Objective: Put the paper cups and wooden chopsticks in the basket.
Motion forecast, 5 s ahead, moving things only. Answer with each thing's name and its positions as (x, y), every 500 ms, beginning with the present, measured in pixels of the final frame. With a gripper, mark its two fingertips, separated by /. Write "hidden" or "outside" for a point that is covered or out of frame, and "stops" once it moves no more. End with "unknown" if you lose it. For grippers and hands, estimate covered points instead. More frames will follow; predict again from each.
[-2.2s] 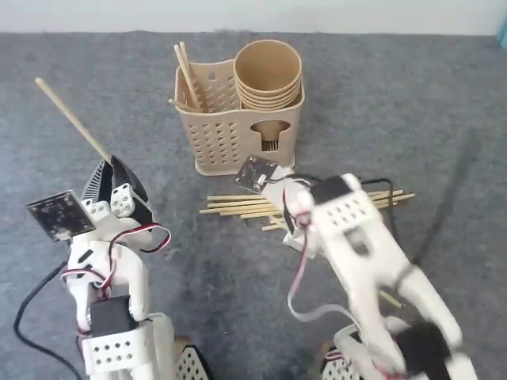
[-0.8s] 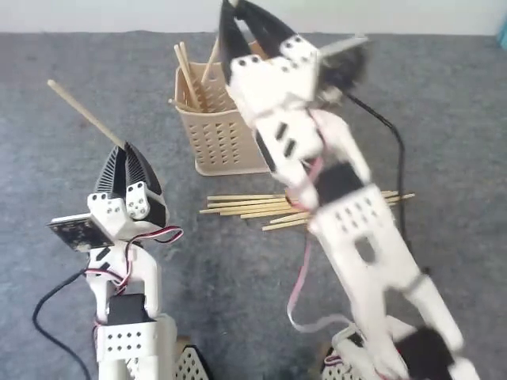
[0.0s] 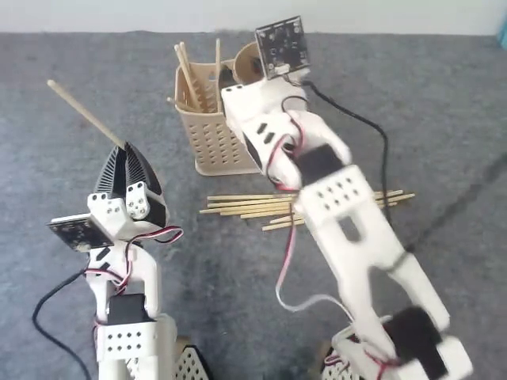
wooden chopstick: (111, 136) (103, 124) (104, 72) (179, 34) (203, 77) (208, 127) stops
wooden chopstick: (219, 97) (231, 98) stops
wooden chopstick: (337, 207) (337, 207) (337, 207) (337, 207) (337, 207) (337, 207) (337, 207) (337, 207) (338, 207) (334, 209) (328, 214)
wooden chopstick: (269, 206) (269, 206) (269, 206) (269, 206) (269, 206) (269, 206) (269, 206) (269, 206) (269, 206) (270, 217) (273, 233)
left gripper: (119, 146)/(127, 142) (116, 135)/(124, 130) (120, 86)/(133, 78) (178, 18)/(187, 15) (177, 23)/(204, 21) (165, 65)/(209, 63) (184, 161)/(223, 162) (235, 177)/(264, 184) (285, 193)/(305, 206) (316, 204)/(329, 220) (323, 211)/(332, 222)
right gripper: (224, 66)/(256, 59) (296, 144)/(326, 137) (325, 195)/(352, 191) (342, 202)/(368, 201) (346, 201)/(372, 201) (346, 201)/(372, 201) (351, 202)/(377, 203) (378, 205)/(403, 211) (405, 209)/(429, 219) (421, 210)/(444, 224) (421, 210)/(444, 223)

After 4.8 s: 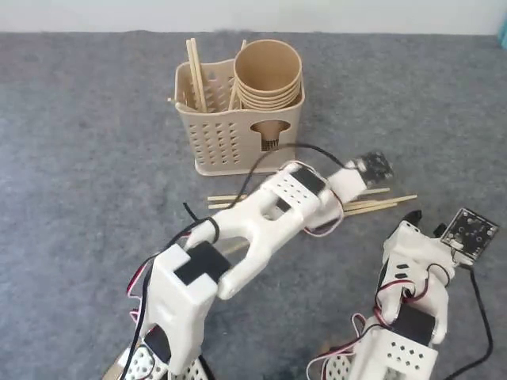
wooden chopstick: (329, 212) (310, 198) (277, 170) (180, 172) (84, 169) (54, 171) stops
wooden chopstick: (271, 232) (273, 233) (273, 233) (273, 233) (273, 233) (273, 233) (272, 238) (271, 245) (272, 248) (272, 246) (273, 239)
left gripper: (317, 207)/(328, 222) (306, 195)/(315, 205) (275, 165)/(282, 171) (177, 180)/(185, 179) (92, 183)/(99, 178) (65, 182)/(72, 177) (62, 182)/(69, 176) (63, 182)/(70, 177) stops
right gripper: (421, 210)/(444, 223) (407, 212)/(431, 223) (382, 217)/(408, 222) (318, 237)/(343, 224) (278, 251)/(297, 232) (239, 252)/(250, 236) (230, 238)/(238, 228) (235, 212)/(242, 205) (237, 201)/(245, 194) (239, 232)/(247, 224) (237, 219)/(243, 213)

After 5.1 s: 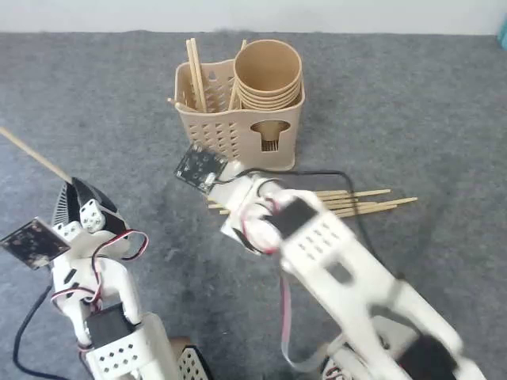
wooden chopstick: (55, 169) (55, 169) (55, 169) (55, 169) (52, 145) (70, 108) (129, 80) (196, 56) (207, 89) (207, 118) (208, 120)
wooden chopstick: (273, 237) (200, 103) (223, 28) (226, 79) (202, 96) stops
left gripper: (67, 182)/(74, 177) (67, 182)/(74, 177) (67, 183)/(74, 177) (67, 181)/(74, 176) (66, 157)/(74, 151) (102, 125)/(115, 118) (147, 82)/(162, 77) (192, 35)/(208, 34) (184, 48)/(214, 46) (196, 123)/(235, 125) (271, 201)/(295, 215)
right gripper: (236, 215)/(242, 210) (191, 98)/(201, 94) (214, 0)/(223, 0) (215, 10)/(242, 0) (310, 77)/(320, 70) (352, 176)/(358, 171) (360, 203)/(366, 199) (364, 211)/(371, 207) (366, 212)/(372, 209) (383, 215)/(389, 213) (417, 226)/(424, 224)

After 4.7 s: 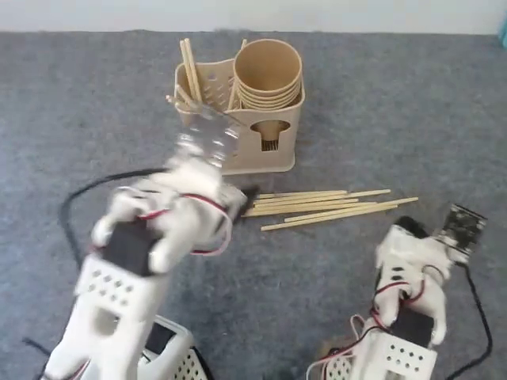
wooden chopstick: (352, 210) (352, 210) (352, 210) (352, 210) (352, 210) (352, 210) (351, 211) (346, 210) (341, 208) (276, 156) (212, 103)
left gripper: (222, 182)/(257, 188) (304, 214)/(320, 234) (316, 210)/(329, 228) (325, 208)/(336, 224) (331, 211)/(339, 224) (329, 210)/(337, 222) (325, 208)/(333, 219) (327, 209)/(333, 217) (328, 210)/(333, 215) (267, 157)/(274, 160) (207, 103)/(214, 104)
right gripper: (400, 218)/(406, 216) (429, 230)/(436, 229) (429, 230)/(436, 229) (428, 230)/(436, 229) (428, 230)/(436, 228) (428, 230)/(436, 228) (428, 230)/(436, 228) (428, 230)/(436, 228) (428, 230)/(436, 228) (410, 231)/(418, 229) (392, 231)/(400, 229)

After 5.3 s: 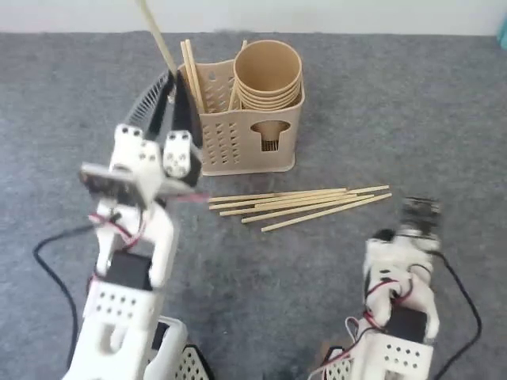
wooden chopstick: (173, 71) (188, 55) (200, 57) (210, 83) (216, 99) stops
wooden chopstick: (327, 212) (327, 212) (327, 212) (327, 212) (327, 212) (330, 215) (327, 244) (284, 221) (243, 115) (216, 29) (231, 86)
left gripper: (170, 71)/(179, 70) (184, 44)/(192, 44) (176, 55)/(189, 53) (137, 122)/(162, 115) (108, 175)/(137, 163) (105, 178)/(133, 166) stops
right gripper: (381, 232)/(389, 230) (339, 244)/(350, 237) (309, 249)/(321, 237) (295, 243)/(309, 230) (279, 234)/(294, 219) (278, 225)/(287, 217) (282, 224)/(288, 218) (243, 176)/(251, 170) (224, 82)/(234, 79) (218, 0)/(233, 0) (239, 23)/(270, 22)

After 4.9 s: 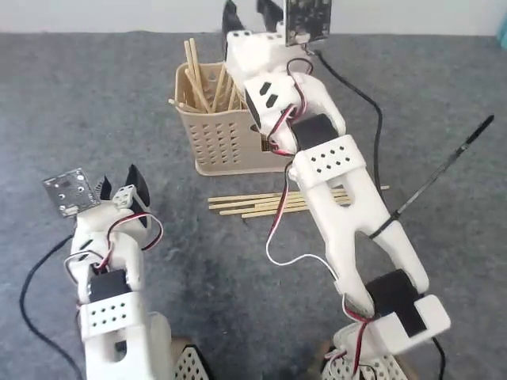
wooden chopstick: (230, 83) (234, 95) stops
wooden chopstick: (309, 207) (309, 207) (309, 207) (309, 206) (309, 204) (311, 216) (314, 227) (314, 230) (315, 244) (315, 267) (356, 253)
left gripper: (105, 175)/(132, 164) (105, 175)/(132, 163) (105, 175)/(132, 163) (105, 175)/(132, 163) (105, 175)/(132, 163) (105, 175)/(132, 163) (105, 175)/(132, 163) (105, 175)/(132, 163) (105, 175)/(132, 163) (105, 174)/(132, 162) (168, 192)/(204, 190)
right gripper: (230, 0)/(260, 0) (277, 117)/(309, 109) (292, 205)/(317, 196) (299, 213)/(321, 203) (302, 208)/(316, 196) (299, 218)/(312, 205) (297, 228)/(308, 215) (287, 233)/(297, 222) (288, 241)/(295, 234) (292, 254)/(298, 249) (345, 227)/(356, 222)

